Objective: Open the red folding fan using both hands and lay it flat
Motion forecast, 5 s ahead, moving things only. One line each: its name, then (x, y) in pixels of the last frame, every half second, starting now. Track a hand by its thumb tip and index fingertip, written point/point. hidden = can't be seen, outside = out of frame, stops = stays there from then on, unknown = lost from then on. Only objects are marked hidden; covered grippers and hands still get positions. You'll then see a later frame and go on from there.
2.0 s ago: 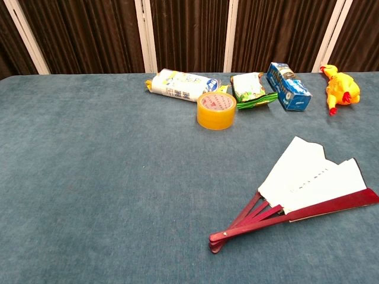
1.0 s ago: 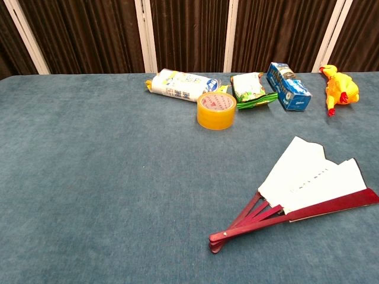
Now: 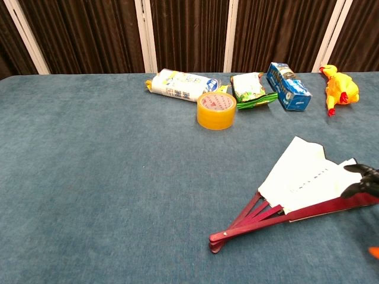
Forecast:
red and white folding fan: (301, 189) (301, 189) (299, 190) (297, 188) (298, 188) (300, 189) (305, 186) (309, 165) (284, 121) (253, 60) (211, 25)
right robot hand: (370, 250)/(342, 196) (350, 243)/(326, 197) (333, 233)/(318, 199) (322, 218)/(316, 193) (324, 218)/(319, 197) (322, 219)/(320, 202) (328, 201)/(331, 187) (343, 160)/(345, 147) (321, 102)/(325, 86) (284, 40)/(287, 18) outside

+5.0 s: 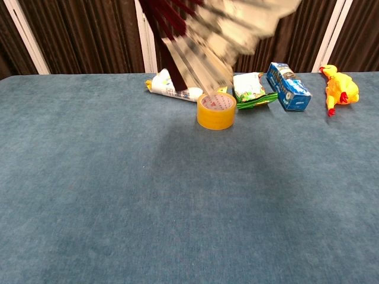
red and white folding fan: (211, 25) (163, 28) (110, 39) (93, 38) (93, 36) (119, 46) (134, 33) (157, 34) (179, 42) (205, 57) (238, 89)
left robot hand: outside (8, 131)/(15, 62) (45, 121)/(45, 58) (70, 127)/(68, 79) (80, 118)/(74, 89) (65, 106)/(59, 89) (37, 72)/(32, 57) (38, 58)/(33, 43) (42, 52)/(38, 37) (48, 54)/(48, 38) (51, 55)/(55, 27)
right robot hand: outside outside (144, 11)/(146, 0) (124, 7)/(127, 0) (130, 1)/(131, 0) (165, 2)/(166, 0) (214, 0)/(217, 0) (248, 7)/(254, 1) (273, 26)/(281, 9) (293, 51)/(302, 30) (312, 77)/(319, 59)

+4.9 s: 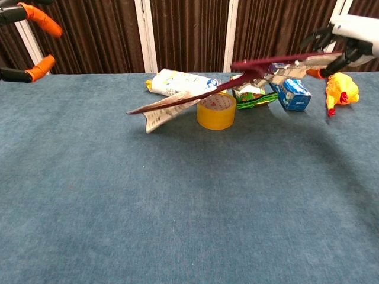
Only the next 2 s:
red and white folding fan: (236, 83) (249, 114) (257, 118) (261, 127) (262, 129)
left robot hand: (53, 57)/(60, 34) (43, 43)/(36, 0) outside outside outside
right robot hand: (307, 72)/(314, 53) (335, 98)/(335, 84) (348, 112)/(339, 72) (347, 105)/(341, 62) outside

